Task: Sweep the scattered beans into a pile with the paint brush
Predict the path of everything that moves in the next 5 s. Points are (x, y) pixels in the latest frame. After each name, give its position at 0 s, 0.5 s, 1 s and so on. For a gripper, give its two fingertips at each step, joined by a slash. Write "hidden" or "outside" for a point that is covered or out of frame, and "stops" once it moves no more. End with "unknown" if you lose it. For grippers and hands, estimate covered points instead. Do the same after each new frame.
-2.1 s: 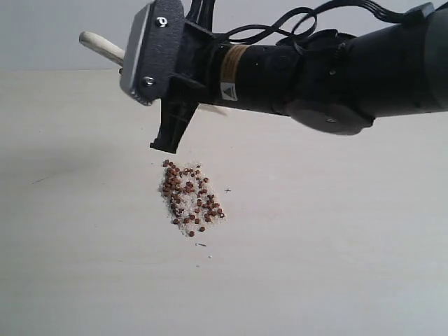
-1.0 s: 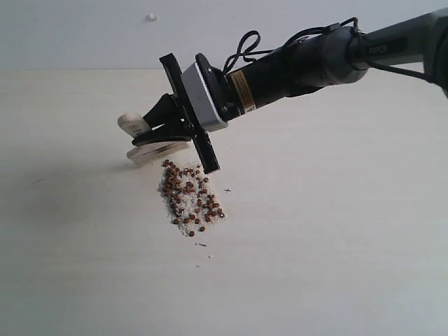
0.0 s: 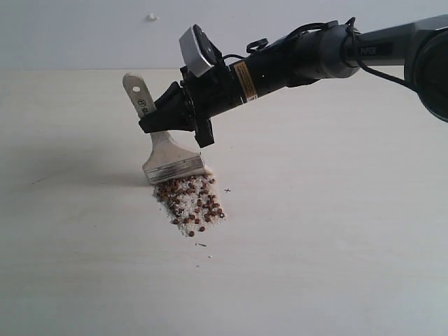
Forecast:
wooden paint brush: (168, 140) (172, 109) (194, 77) (241, 42) (288, 7) (369, 34) (385, 92) (374, 128) (372, 138) (380, 127) (346, 118)
robot's right gripper: (142, 127)/(142, 122) (134, 78)/(134, 72) (153, 35)/(155, 34) outside outside (380, 6)/(386, 5) (368, 16)/(376, 14) (359, 101)/(368, 100) (371, 76)/(381, 75) (367, 80)/(377, 76) (312, 79)/(320, 74)

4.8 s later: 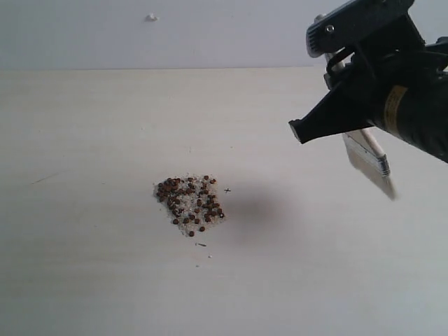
wooden paint brush: (357, 122) (330, 113) (303, 105) (279, 98) (267, 96) (260, 94) (264, 101) (260, 114) (249, 128) (243, 138) (224, 145)
robot's right gripper: (328, 80)/(337, 75) (289, 101)/(297, 96) (262, 74)/(268, 69) (244, 62)/(249, 58) (227, 75)/(231, 71) (247, 58)/(252, 54) (247, 60)/(252, 56) (245, 77)/(250, 73) (234, 98)/(240, 94) (232, 99)/(239, 97) (216, 109)/(223, 108)

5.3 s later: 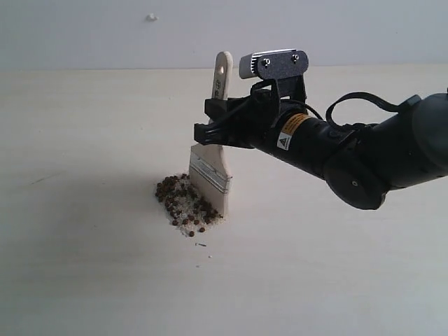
wooden paint brush: (214, 148) (230, 107) (223, 127) (204, 136) (253, 136) (318, 137) (327, 141) (317, 149) (276, 162) (228, 168) (207, 147)
robot's right gripper: (207, 105)/(214, 104) (221, 56)/(229, 53) (211, 99)/(218, 96) (191, 103)/(198, 101) (220, 72)/(227, 68) (300, 98)/(308, 96) (342, 101)/(351, 99) (315, 104)/(325, 103) (262, 128)/(271, 126) (219, 129)/(228, 127) (198, 116)/(206, 115)

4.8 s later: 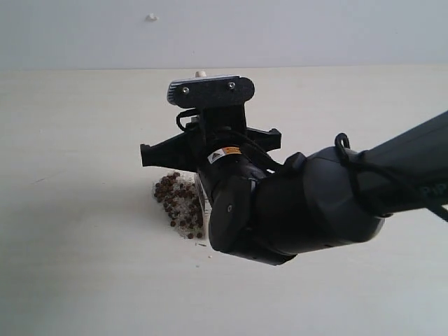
wooden paint brush: (202, 165) (214, 120) (209, 118) (205, 181) (191, 184) (179, 192) (170, 188) (175, 167) (174, 105) (202, 115) (243, 86)
robot's right gripper: (196, 124)/(204, 123) (207, 85)/(216, 85) (179, 74)/(187, 69) (172, 168)/(175, 158) (160, 170)/(161, 163) (154, 178)/(155, 174) (143, 156)/(144, 152) (146, 135)/(147, 130) (136, 64)/(137, 58) (156, 90)/(157, 85) (194, 60)/(198, 56)

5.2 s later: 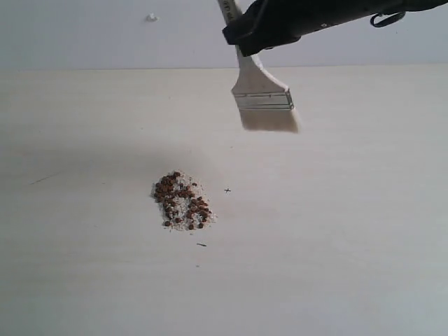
wooden paint brush: (259, 74) (219, 84) (183, 96) (168, 121) (162, 136) (178, 126) (257, 113) (339, 110) (355, 155) (300, 191) (270, 194)
robot's right gripper: (228, 35)/(233, 31) (189, 61)/(191, 55) (165, 63)/(166, 58) (143, 105)/(143, 100) (137, 126)/(137, 122) (136, 95)/(136, 90) (209, 90)/(213, 87) (299, 62)/(306, 59) (345, 119)/(352, 116) (273, 154)/(279, 155) (252, 149)/(257, 152)

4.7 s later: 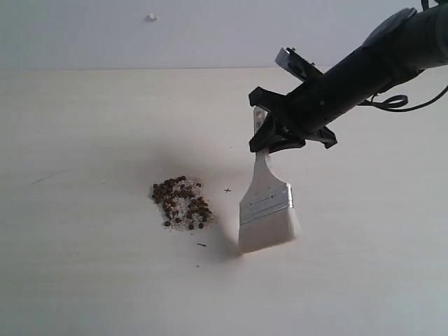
wooden paint brush: (268, 193) (272, 195) (288, 195) (293, 188) (291, 190) stops
robot's right gripper: (253, 149)/(258, 151) (256, 152)/(261, 154) (263, 153)/(270, 156) (267, 143)/(282, 147) (270, 142)/(284, 144) (376, 110)/(377, 110) (412, 78)/(413, 78) outside outside outside outside

